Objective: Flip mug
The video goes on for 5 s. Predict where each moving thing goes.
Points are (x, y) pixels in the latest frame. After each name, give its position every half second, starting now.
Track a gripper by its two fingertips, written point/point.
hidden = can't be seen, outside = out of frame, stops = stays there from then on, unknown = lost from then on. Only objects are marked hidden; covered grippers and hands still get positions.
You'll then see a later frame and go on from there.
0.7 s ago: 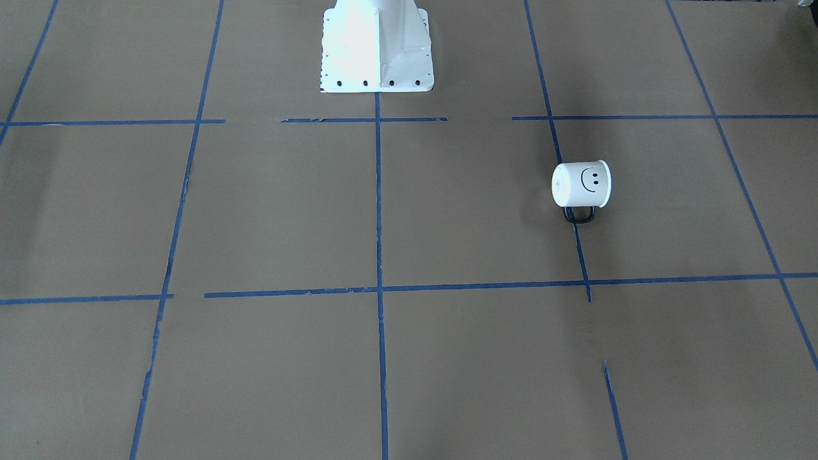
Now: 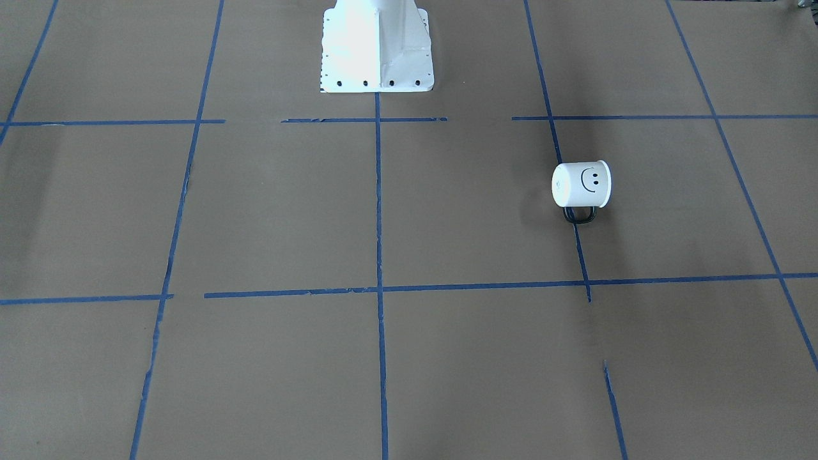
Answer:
robot's left gripper: outside outside outside outside outside/(804, 180) (729, 201)/(717, 196) (680, 196)/(678, 182) (640, 190)/(644, 172) (613, 182)/(620, 164) (599, 184)/(606, 165) (604, 183)/(610, 167)

